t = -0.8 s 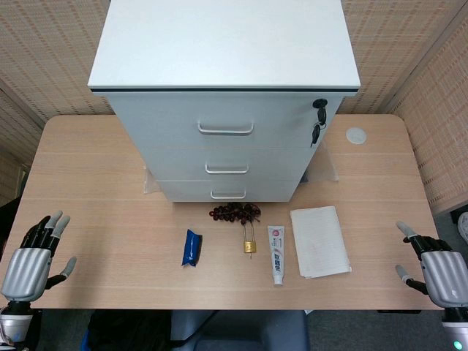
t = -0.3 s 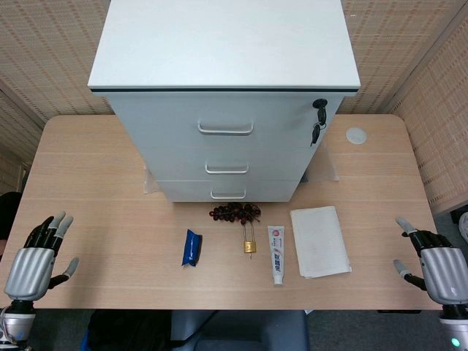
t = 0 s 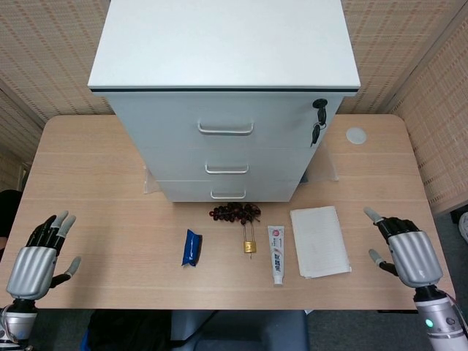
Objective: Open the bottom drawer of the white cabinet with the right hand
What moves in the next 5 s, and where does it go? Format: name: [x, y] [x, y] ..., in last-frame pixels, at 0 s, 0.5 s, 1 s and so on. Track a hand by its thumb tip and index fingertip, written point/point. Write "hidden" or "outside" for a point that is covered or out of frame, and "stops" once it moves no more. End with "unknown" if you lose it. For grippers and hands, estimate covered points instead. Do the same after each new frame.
white drawer with handle: [227, 191] [227, 191] [227, 191] [227, 191] [227, 191] [227, 192] [227, 195] [227, 201] [227, 206] [227, 210] [227, 215]
right robot hand: [371, 251]/[366, 208] [314, 235]/[298, 197] [273, 223]/[254, 192] [265, 229]/[243, 193] [258, 233]/[233, 195] [255, 233]/[233, 197] [254, 236]/[233, 201] [259, 246]/[235, 213] [258, 252]/[234, 224] [257, 261]/[231, 234] [260, 271]/[232, 244]

